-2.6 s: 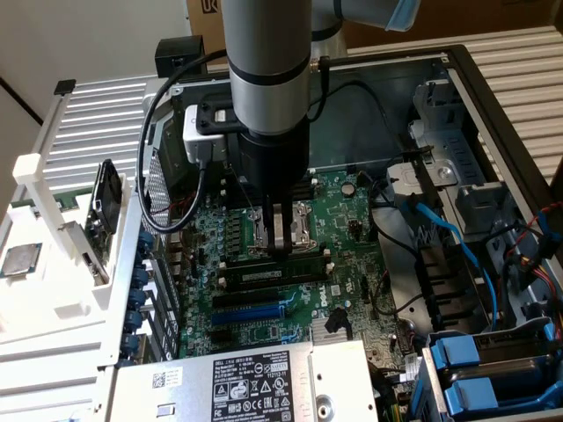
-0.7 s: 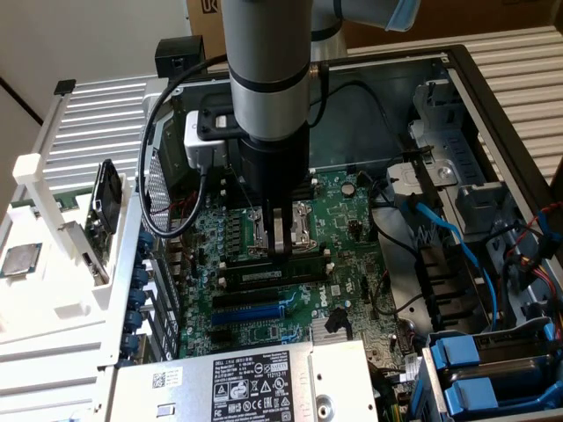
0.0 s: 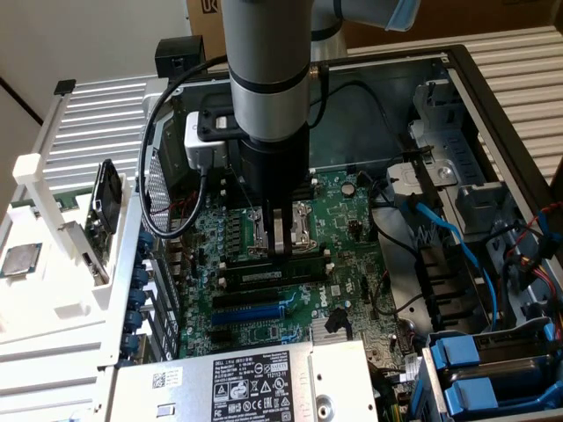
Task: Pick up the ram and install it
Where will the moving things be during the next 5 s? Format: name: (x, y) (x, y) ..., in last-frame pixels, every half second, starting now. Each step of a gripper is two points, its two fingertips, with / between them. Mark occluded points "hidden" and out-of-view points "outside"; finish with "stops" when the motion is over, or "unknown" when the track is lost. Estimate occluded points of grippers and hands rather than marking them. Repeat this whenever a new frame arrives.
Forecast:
black two-finger gripper: (280, 266)/(280, 263) (280, 267)/(280, 263) (280, 268)/(280, 264) (280, 268)/(280, 265) (280, 265)/(280, 262) (279, 260)/(279, 257) (279, 258)/(279, 254) (279, 254)/(279, 250) stops

